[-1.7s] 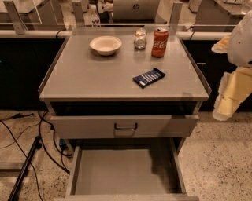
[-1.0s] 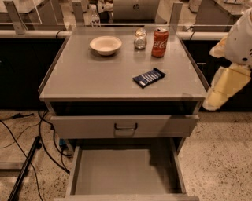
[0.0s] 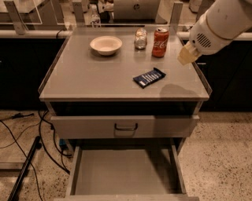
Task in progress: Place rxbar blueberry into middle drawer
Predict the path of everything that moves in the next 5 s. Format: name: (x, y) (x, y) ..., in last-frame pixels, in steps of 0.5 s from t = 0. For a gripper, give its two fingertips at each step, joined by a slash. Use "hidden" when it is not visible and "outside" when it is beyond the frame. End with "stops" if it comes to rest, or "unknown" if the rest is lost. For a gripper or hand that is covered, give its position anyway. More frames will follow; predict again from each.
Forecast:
cream two-finger gripper: (180, 60)/(187, 50) (180, 61)/(186, 51) (175, 62)/(182, 52) (170, 64)/(176, 52) (165, 66)/(173, 53) (164, 67)/(171, 54) (162, 69)/(170, 57) (159, 71)/(168, 60) (155, 75)/(164, 64) (153, 76)/(161, 65) (149, 79)/(157, 68)

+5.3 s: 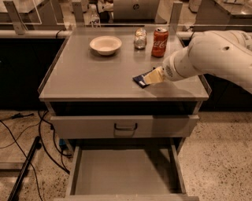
cream two-finger gripper: (145, 81)/(153, 69) (139, 84)/(147, 73) (139, 83)/(147, 73) (137, 85)/(145, 75) (132, 89)/(140, 79) (131, 88)/(139, 79) (130, 88)/(137, 79) (131, 86)/(136, 79) (133, 84)/(135, 79) (136, 82)/(136, 77) (139, 80)/(137, 75)

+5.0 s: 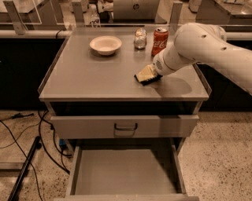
dark blue snack bar: (150, 75) (153, 77) (157, 82) (169, 90) (176, 92) (178, 105) (184, 121) (182, 129) (180, 138) (172, 147) (164, 155)
cream two-finger gripper: (139, 80)/(137, 75) (142, 81)/(140, 77) (147, 87)/(145, 82) (160, 95)/(162, 84) (167, 97)/(172, 78) (170, 112)/(173, 89) (176, 130)/(177, 103) (175, 140)/(174, 112) (174, 149)/(172, 121) (165, 158)/(164, 131) (157, 164)/(157, 140)

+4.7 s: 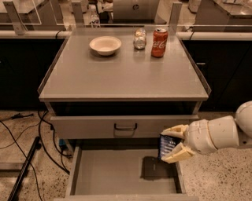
dark blue snack bar: (169, 149) (161, 158) (157, 163) (151, 167) (141, 174) (141, 174) (137, 175) (133, 174) (130, 172) stops
cream two-finger gripper: (162, 159)/(161, 133) (155, 167)/(155, 143) (151, 172)/(151, 149) (146, 177)/(146, 154) (136, 183)/(136, 162) (135, 184)/(136, 162) (133, 183)/(133, 163) (129, 182)/(130, 162) (126, 180)/(126, 160) stops

